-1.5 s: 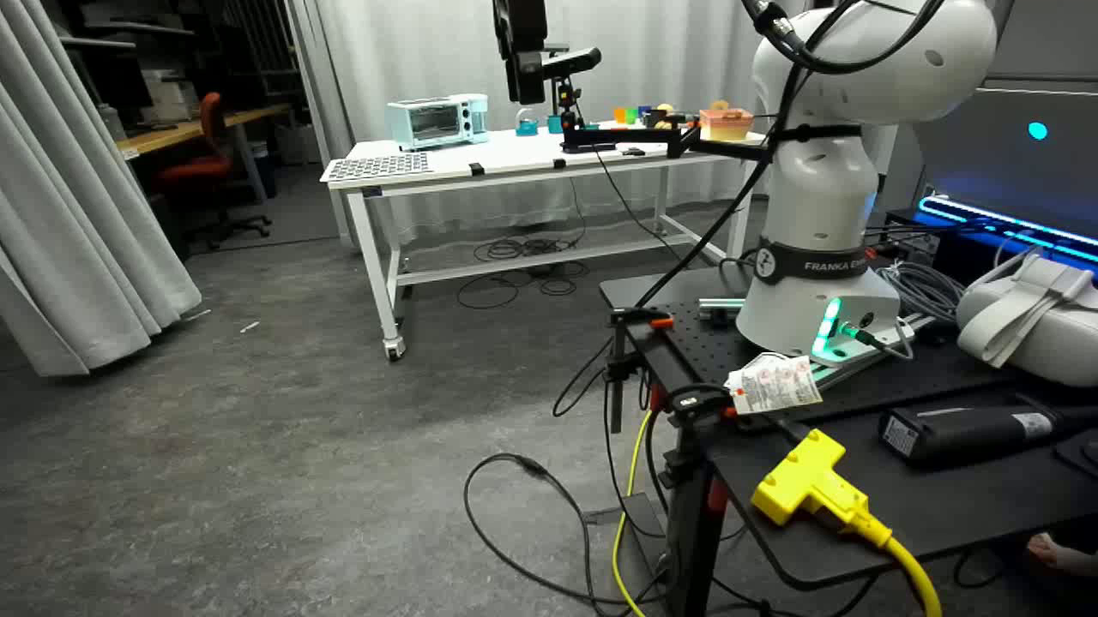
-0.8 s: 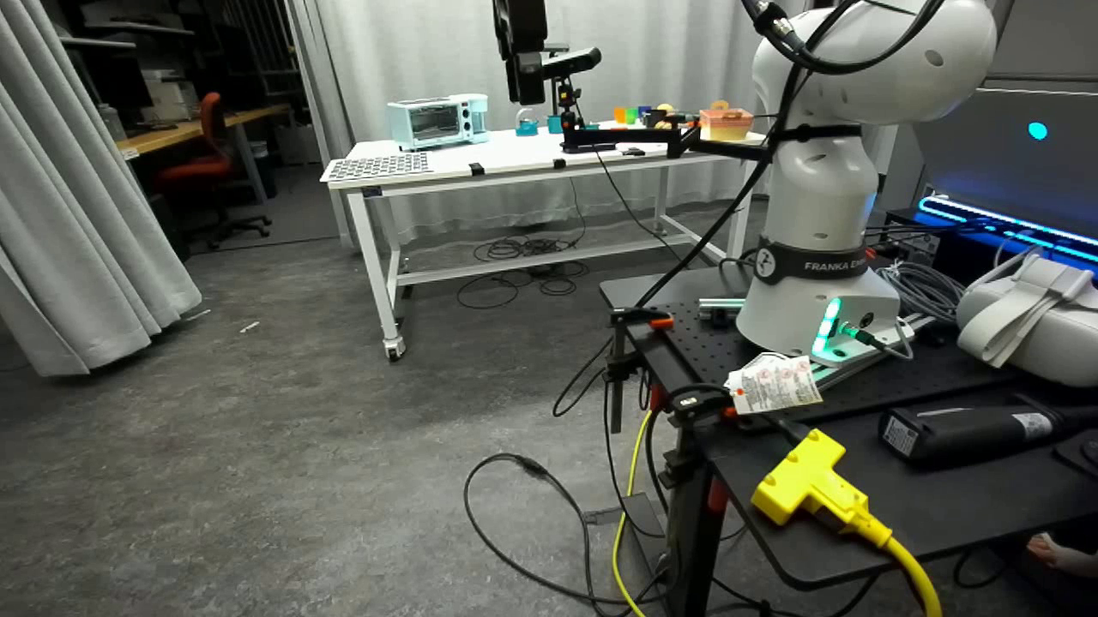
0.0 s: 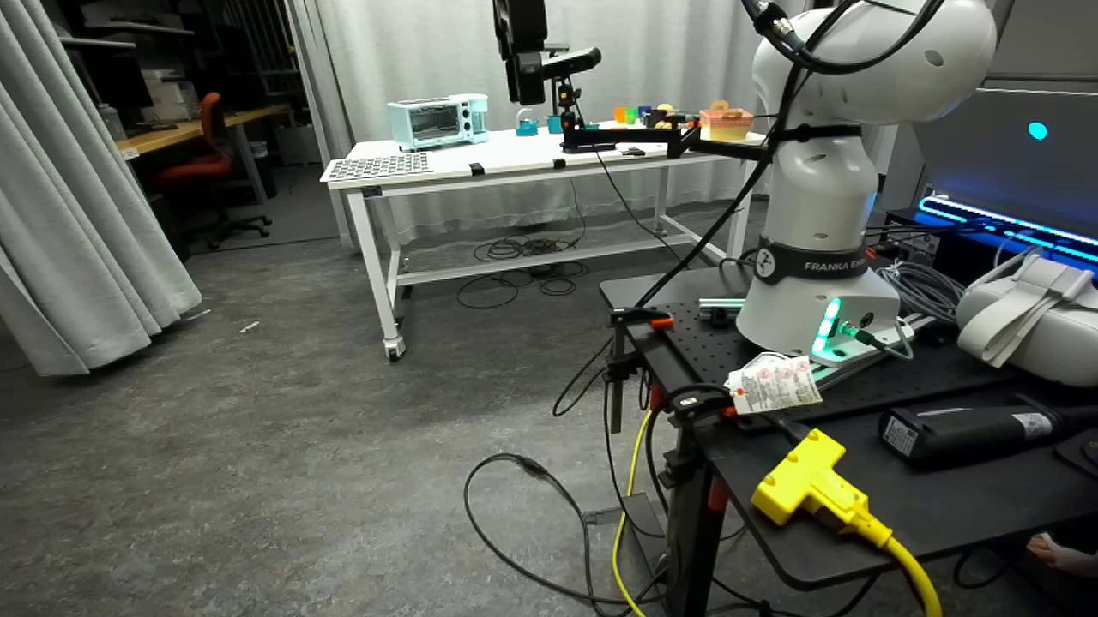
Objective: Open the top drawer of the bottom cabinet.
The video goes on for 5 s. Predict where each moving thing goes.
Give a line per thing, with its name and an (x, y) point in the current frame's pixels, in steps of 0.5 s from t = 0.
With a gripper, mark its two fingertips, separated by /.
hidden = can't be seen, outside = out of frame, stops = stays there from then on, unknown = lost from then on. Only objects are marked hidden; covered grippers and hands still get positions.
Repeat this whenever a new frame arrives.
gripper: (520, 98)/(531, 103) (520, 98)/(531, 103) (479, 90)/(490, 94) (420, 104)/(422, 112) (439, 173)/(446, 193) (457, 230)/(471, 260) (457, 249)/(475, 280) (438, 366)/(460, 404) (412, 495)/(445, 558) (412, 500)/(445, 563) (446, 571)/outside

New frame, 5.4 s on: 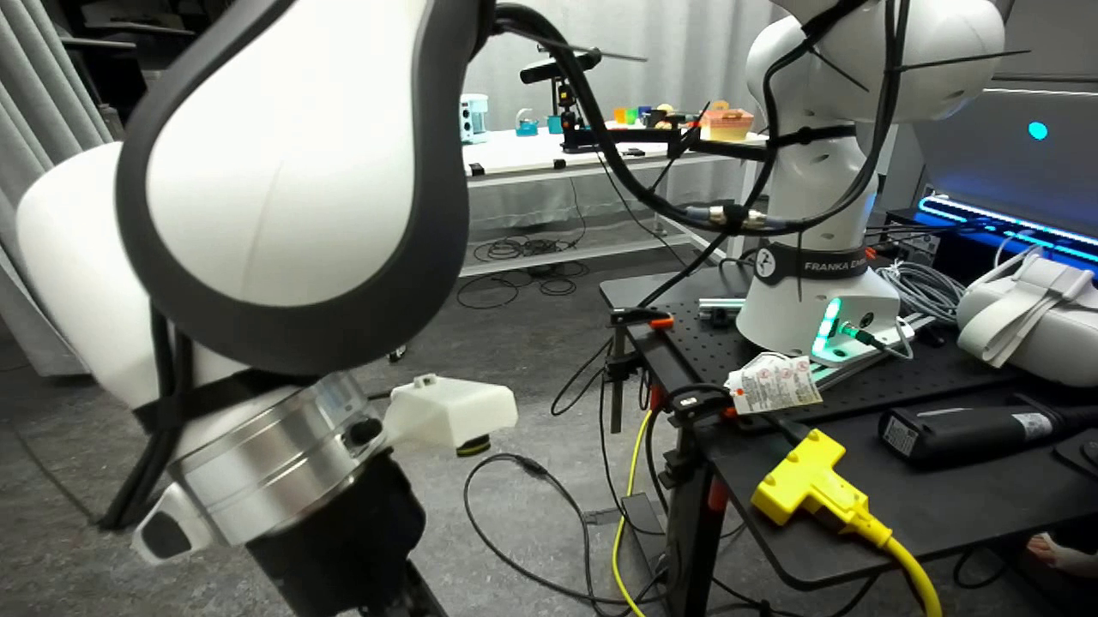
white drawer with wooden front: hidden hidden hidden hidden hidden (708, 591) (674, 586) (639, 581) (628, 579) (690, 586) (771, 597)
gripper: outside outside outside outside outside (447, 565)/outside (423, 530)/(440, 588) (402, 527)/(428, 580) (405, 528)/(432, 581) (332, 557)/outside outside

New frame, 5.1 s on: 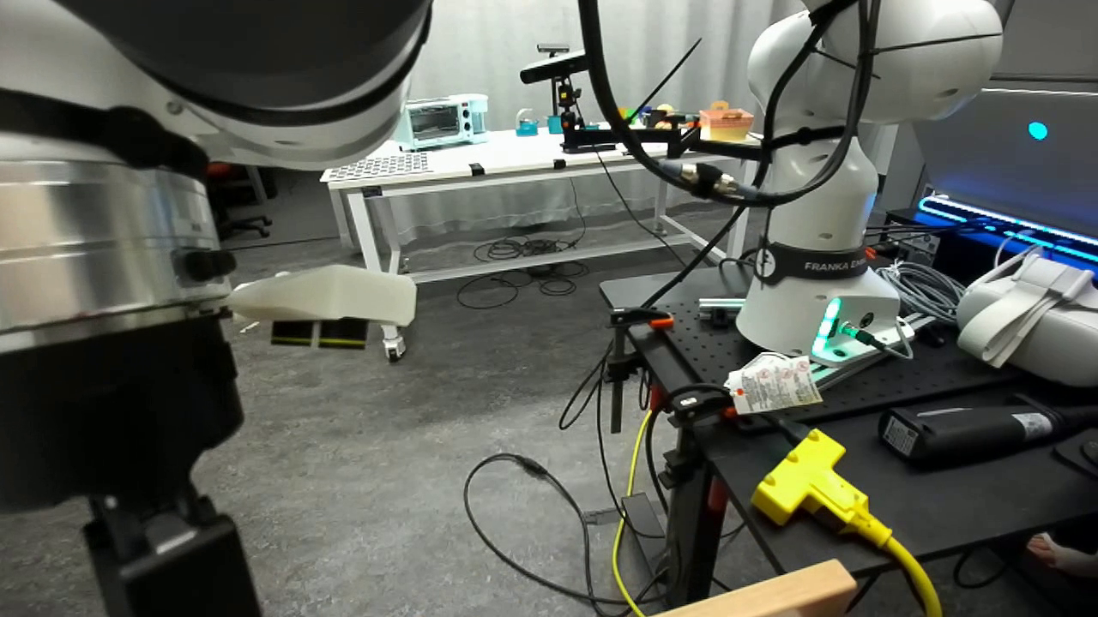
white drawer with wooden front: (782, 598) (782, 598) (757, 595) (636, 575) (507, 546) (492, 525) (487, 514) stops
gripper: outside outside outside outside (398, 534)/(399, 534) (416, 472)/(416, 472) (419, 451)/(420, 451) (410, 453)/(411, 453) (385, 474)/(385, 474) (356, 528)/(356, 528) (345, 556)/(363, 566)

